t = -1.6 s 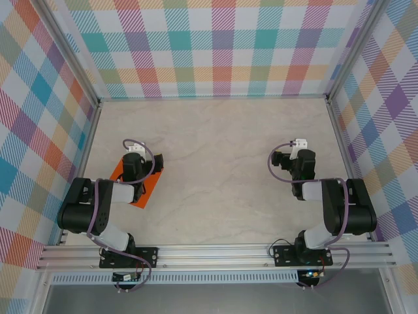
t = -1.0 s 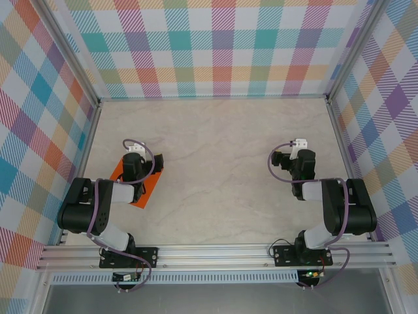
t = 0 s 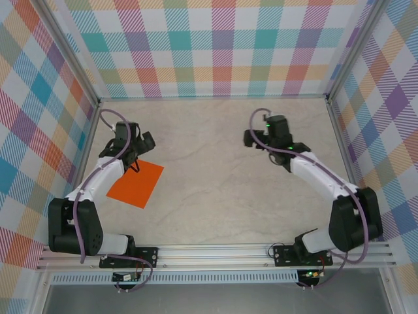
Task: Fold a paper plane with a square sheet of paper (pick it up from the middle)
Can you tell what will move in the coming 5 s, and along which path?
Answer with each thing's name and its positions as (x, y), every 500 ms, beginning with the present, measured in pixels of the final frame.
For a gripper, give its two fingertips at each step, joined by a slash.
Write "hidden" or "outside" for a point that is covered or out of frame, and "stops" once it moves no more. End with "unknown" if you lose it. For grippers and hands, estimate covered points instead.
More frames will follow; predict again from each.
orange paper sheet: (133, 181) (133, 181) (133, 181) (142, 179) (191, 168) (204, 165) (207, 165) (224, 172) (236, 177) stops
robot's left gripper: (125, 149)/(146, 139) (107, 151)/(124, 134) (107, 156)/(123, 138) (105, 156)/(121, 139) (105, 157)/(122, 140) (119, 162)/(133, 145) (133, 168)/(148, 151) (141, 170)/(157, 154) (156, 172)/(174, 159) (160, 173)/(178, 161) (161, 173)/(180, 162)
robot's right gripper: (249, 134)/(272, 136) (175, 171)/(193, 161) (156, 170)/(173, 159) (159, 171)/(176, 159) (214, 163)/(234, 156) (216, 155)/(237, 152) (199, 157)/(216, 156) (218, 171)/(237, 169) (222, 172)/(244, 170) (223, 177)/(245, 175) (226, 178)/(246, 176)

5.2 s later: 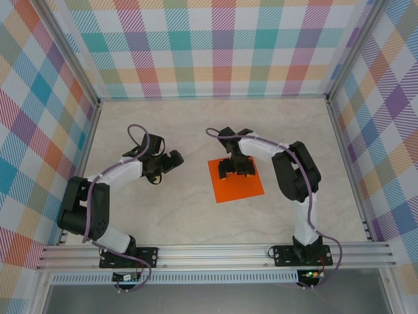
orange paper sheet: (236, 177) (223, 175) (211, 173) (207, 173) (213, 177) (217, 179) stops
robot's left gripper: (162, 173)/(180, 162) (162, 173)/(180, 162) (165, 171)/(182, 160) (176, 174)/(188, 162) (181, 175)/(193, 163) (192, 175)/(203, 166) (195, 173)/(206, 166) (196, 171)/(206, 164) (200, 173)/(207, 168) (205, 172)/(210, 169) (210, 174)/(214, 172)
robot's right gripper: (226, 178)/(246, 176) (229, 177)/(245, 176) (225, 176)/(232, 176) (204, 169)/(209, 172) (214, 175)/(226, 178) (221, 176)/(231, 178) (223, 177)/(232, 179) (223, 178)/(232, 180) stops

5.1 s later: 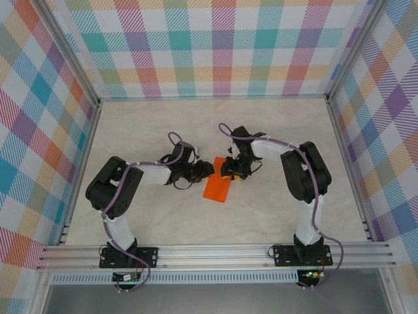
robot's left gripper: (211, 175)/(215, 172) (216, 175)/(219, 174) (215, 179)/(217, 178) (216, 179)/(216, 179) stops
robot's right gripper: (224, 180)/(233, 181) (224, 180)/(233, 181) (223, 178)/(232, 180) (229, 172)/(237, 174) (219, 175)/(219, 175) (222, 180)/(222, 180) (232, 183)/(232, 183) (224, 173)/(224, 173) (230, 175)/(230, 175) (223, 170)/(223, 170) (234, 163)/(234, 163)

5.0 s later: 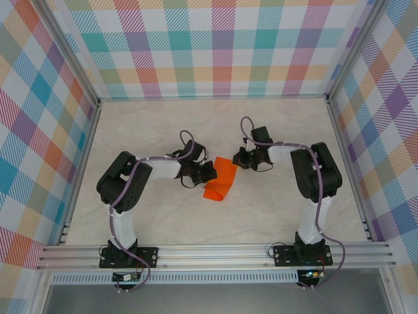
robot's right gripper: (233, 163)/(233, 163) (227, 163)/(227, 163) (225, 184)/(225, 184) (231, 186)/(231, 186) (221, 186)/(221, 186) (233, 193)/(233, 193) (218, 189)/(218, 189) (224, 199)/(224, 199) (222, 191)/(222, 191) (220, 195)/(220, 195) (225, 181)/(225, 181)

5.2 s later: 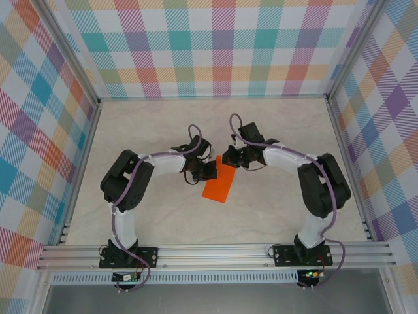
robot's left gripper: (215, 177)/(215, 177) (211, 180)/(211, 180) (221, 185)/(221, 185) (227, 191)/(227, 191) (228, 191)/(228, 191) (227, 193)/(227, 193) (224, 194)/(224, 194) (223, 194)/(223, 194) (219, 192)/(219, 192) (221, 188)/(221, 188) (229, 183)/(229, 183)
robot's right gripper: (222, 163)/(222, 163) (227, 167)/(227, 167) (238, 175)/(238, 175) (231, 184)/(231, 184) (230, 186)/(230, 186) (229, 187)/(229, 187) (228, 187)/(228, 187) (246, 172)/(246, 172) (239, 166)/(239, 166) (232, 184)/(232, 184) (232, 184)/(232, 184)

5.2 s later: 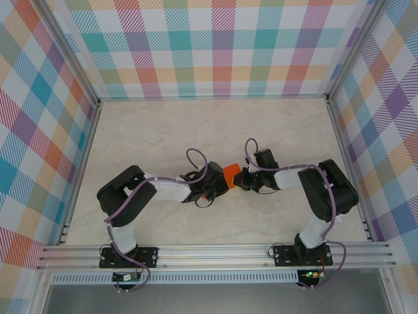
robot's left gripper: (226, 188)/(226, 188) (219, 190)/(219, 190) (202, 195)/(202, 195) (190, 176)/(197, 172) (159, 175)/(178, 164) (155, 178)/(176, 167) (168, 176)/(187, 166) (177, 180)/(194, 169) (170, 182)/(188, 169) (167, 183)/(184, 170) (167, 183)/(184, 170)
robot's right gripper: (233, 183)/(233, 183) (233, 183)/(233, 183) (233, 183)/(233, 183) (233, 177)/(235, 177) (201, 172)/(208, 173) (202, 194)/(207, 193) (225, 176)/(237, 177) (218, 165)/(229, 167) (206, 178)/(224, 175) (207, 198)/(226, 191) (208, 198)/(226, 191)

